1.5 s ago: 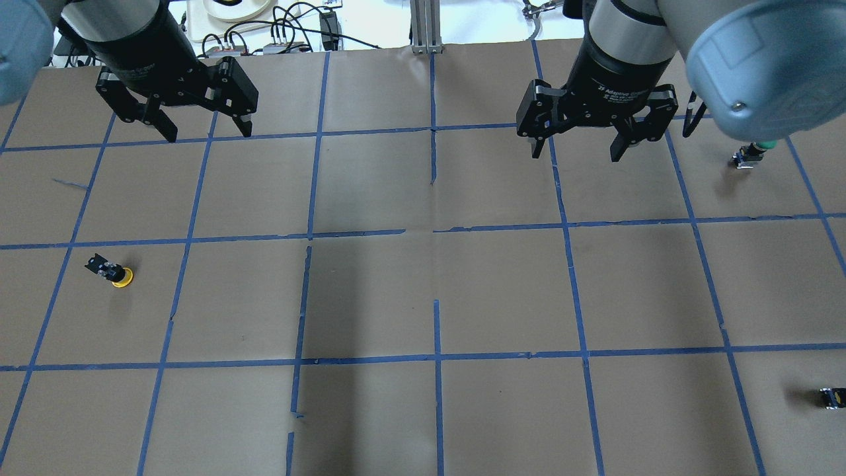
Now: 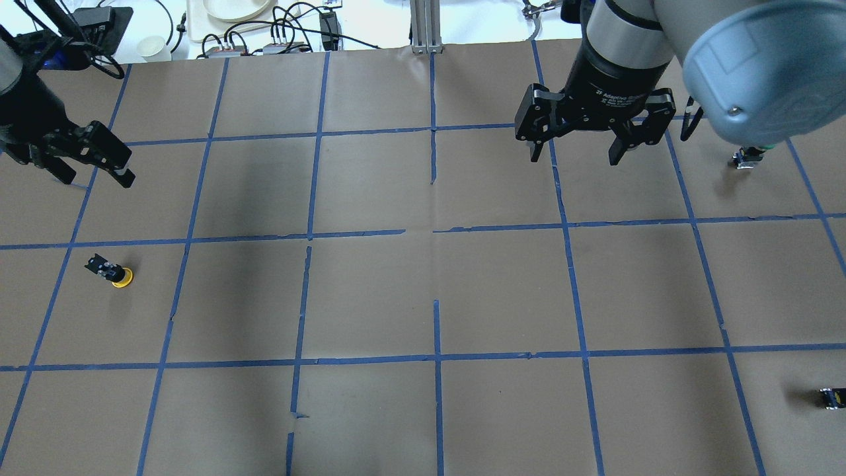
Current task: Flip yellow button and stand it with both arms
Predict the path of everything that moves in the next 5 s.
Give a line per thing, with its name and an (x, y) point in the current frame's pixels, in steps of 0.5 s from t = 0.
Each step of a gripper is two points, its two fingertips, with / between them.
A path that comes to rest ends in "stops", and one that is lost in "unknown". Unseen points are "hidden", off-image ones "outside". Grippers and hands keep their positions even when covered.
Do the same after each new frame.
yellow push button: (110, 271) (110, 271) (110, 271) (110, 271) (110, 271) (110, 271) (112, 271) (146, 240) (229, 174) (327, 93) (388, 56)
robot's left gripper: (73, 178)/(128, 181) (54, 195)/(99, 206) (65, 228)/(103, 244) (87, 248)/(121, 269) (90, 251)/(122, 272) (95, 256)/(118, 269) (100, 258)/(115, 267) (130, 228)/(145, 233) (215, 164)/(226, 160) (314, 94)/(318, 76) (406, 23)/outside
robot's right gripper: (537, 155)/(609, 159) (536, 155)/(608, 159) (536, 155)/(608, 159) (536, 155)/(608, 159) (536, 155)/(608, 159) (536, 155)/(608, 159) (537, 155)/(609, 158) (537, 154)/(609, 158) (551, 145)/(623, 150) (612, 109)/(684, 110) (650, 80)/(701, 99)

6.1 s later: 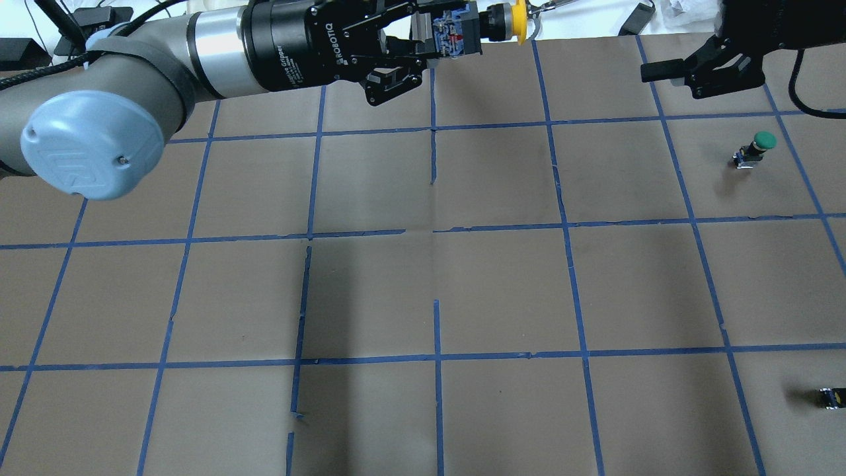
robot's left gripper: (470, 42)/(468, 2) (473, 56)/(474, 16) (475, 50)/(475, 10) (475, 46)/(475, 6) (475, 45)/(476, 5) (475, 45)/(475, 5) (475, 44)/(475, 5) (475, 44)/(475, 4) (475, 44)/(475, 4) (475, 40)/(475, 0) (468, 60)/outside
robot's right gripper: outside/(640, 70) outside/(619, 66) outside/(572, 58) outside/(525, 44) outside/(517, 47) outside/(513, 56) outside/(509, 57) outside/(510, 60) outside/(507, 60) (495, 12)/(500, 57) (497, 10)/(501, 54)

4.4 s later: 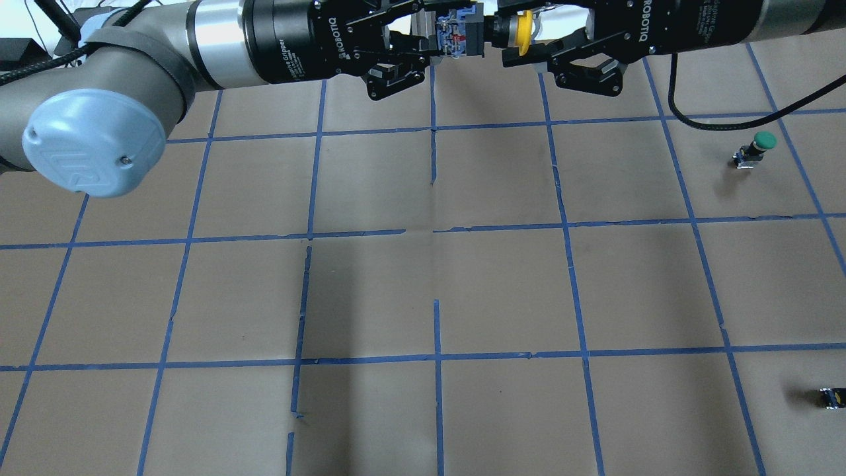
yellow push button: (484, 32) (485, 32) (489, 30) (537, 89) (586, 150) (636, 209) (688, 216) (740, 224) (787, 231) (788, 240) (788, 247)
robot's left gripper: (475, 40)/(475, 0) (470, 55)/outside (464, 63)/outside (423, 74)/outside (362, 148)/(394, 100) (254, 179)/(308, 162) (173, 162)/(239, 157) (171, 159)/(237, 154) (171, 154)/(237, 149) stops
robot's right gripper: (495, 9)/(500, 57) (496, 13)/(501, 56) (500, 9)/(505, 53) (522, 87)/(535, 119) (576, 164)/(598, 179) (634, 201)/(660, 204) (713, 213)/(741, 215) (760, 214)/(789, 216) (784, 223)/(813, 226) (791, 230)/(818, 233) (785, 240)/(812, 243)

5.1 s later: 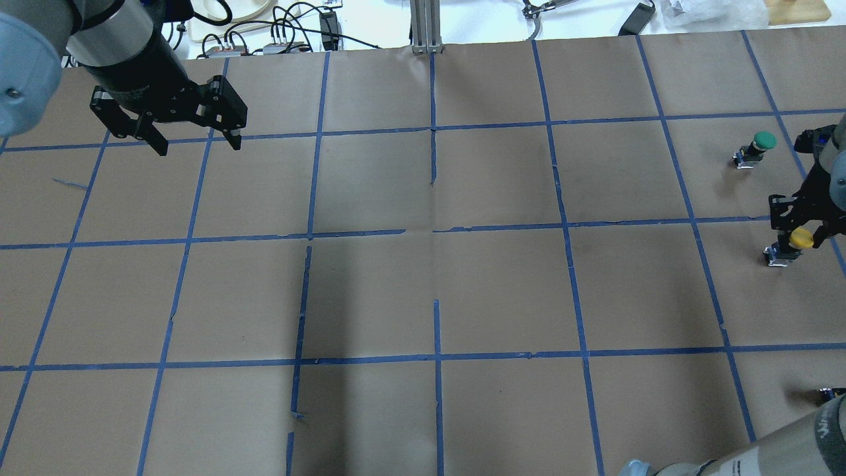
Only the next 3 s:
robot's right gripper: (784, 241)/(813, 244) (777, 226)/(838, 232) (804, 178)/outside (688, 133)/(762, 134) (580, 141)/(655, 145) (557, 146)/(630, 148) (557, 143)/(630, 141)

